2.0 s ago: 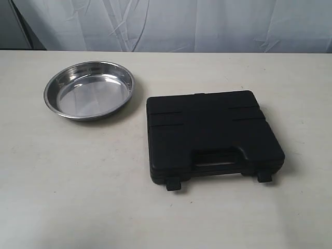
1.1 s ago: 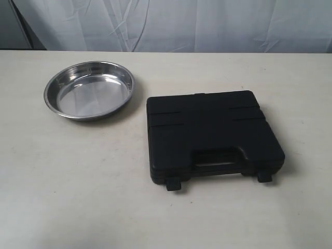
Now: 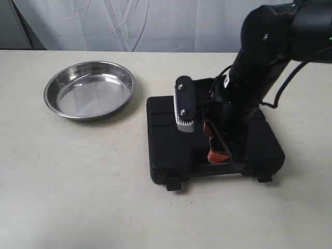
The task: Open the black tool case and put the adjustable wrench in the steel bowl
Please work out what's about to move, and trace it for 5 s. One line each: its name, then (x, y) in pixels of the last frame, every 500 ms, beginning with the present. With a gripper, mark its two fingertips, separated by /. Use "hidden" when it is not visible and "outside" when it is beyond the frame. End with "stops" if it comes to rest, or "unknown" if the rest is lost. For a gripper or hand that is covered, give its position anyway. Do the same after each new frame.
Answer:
black tool case: (214, 136) (214, 136) (214, 136) (214, 137) (214, 137) (215, 138) (208, 139) (205, 139) (202, 135) (201, 134) (199, 132)
robot's right gripper: (212, 158)/(208, 130) (210, 175)/(206, 148) (210, 182)/(206, 157) (210, 187)/(206, 162) (205, 175)/(204, 166) (204, 178)/(203, 169) (193, 171)/(192, 162) (193, 156)/(191, 147) (190, 152)/(189, 143) (188, 150)/(187, 140) (186, 147)/(185, 138)

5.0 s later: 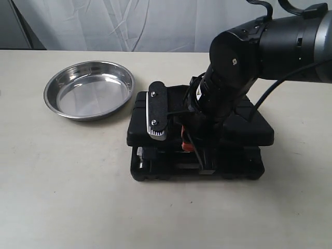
black tool case: (199, 132) (199, 132) (199, 132) (201, 130) (203, 129) (204, 129) (204, 129) (204, 128) (203, 118) (200, 93) (200, 97)
adjustable wrench with black handle: hidden hidden hidden hidden hidden (196, 133) (196, 133) (196, 132) (194, 122) stops
short yellow and black screwdriver: hidden hidden hidden hidden (237, 126) (237, 126) (237, 126) (236, 125) (234, 115) stops
long yellow and black screwdriver: hidden hidden hidden hidden (246, 128) (246, 128) (246, 128) (245, 127) (243, 117) stops
robot's left gripper: outside (98, 150)/(98, 150) (122, 146)/(123, 145) (139, 138)/(139, 138) (141, 128)/(142, 128) (143, 125)/(143, 125) (143, 123)/(143, 123) (143, 122)/(143, 122) (143, 122)/(143, 122) (144, 125)/(144, 125) (135, 123)/(135, 123)
robot's right gripper: (186, 147)/(185, 138) (186, 146)/(185, 137) (186, 146)/(185, 137) (186, 144)/(185, 135) (181, 139)/(181, 112) (191, 110)/(191, 110) (191, 143)/(191, 143) (189, 130)/(189, 130) (191, 104)/(191, 104) (194, 46)/(194, 46) (208, 34)/(208, 34)

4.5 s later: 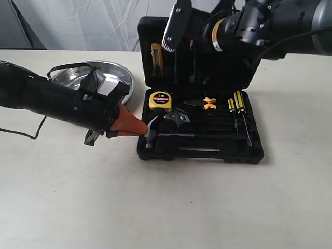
black tool case: (200, 93) (200, 97) (199, 101) (199, 104) (199, 104) (199, 104) (199, 104) (199, 104) (199, 104) (199, 103) (196, 104)
adjustable wrench with black handle: (194, 122) (194, 122) (194, 122) (194, 122) (194, 122) (194, 122) (194, 122) (194, 122) (194, 122) (194, 121) (193, 115)
robot's left gripper: (144, 125)/(144, 125) (135, 123)/(135, 123) (95, 78)/(95, 78) (8, 80)/(8, 80) outside outside outside outside outside stops
robot's right gripper: (194, 46)/(194, 46) (208, 34)/(208, 34) (207, 70)/(207, 70) (184, 107)/(184, 107) (167, 91)/(167, 91) (223, 39)/(223, 39) (194, 93)/(194, 93) (192, 97)/(198, 80) (201, 124)/(203, 107) (199, 125)/(200, 117) (198, 119)/(199, 111)

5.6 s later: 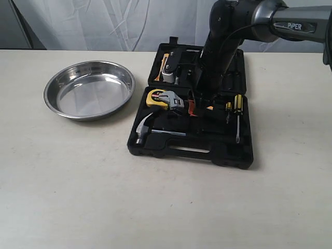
adjustable wrench with black handle: (188, 106) (165, 81) (141, 57) (117, 65) (105, 80) (92, 95) stops
short yellow and black screwdriver: (228, 112) (216, 107) (204, 103) (201, 102) stops
long yellow and black screwdriver: (238, 117) (234, 117) (229, 116) stops
robot's right gripper: (192, 113)/(193, 106) (176, 96)/(179, 88) (148, 64)/(152, 55) (102, 71)/(107, 63) (82, 69)/(89, 63) (81, 76)/(94, 66) (77, 48)/(78, 48) (126, 58)/(126, 58) (206, 98)/(206, 98) outside outside

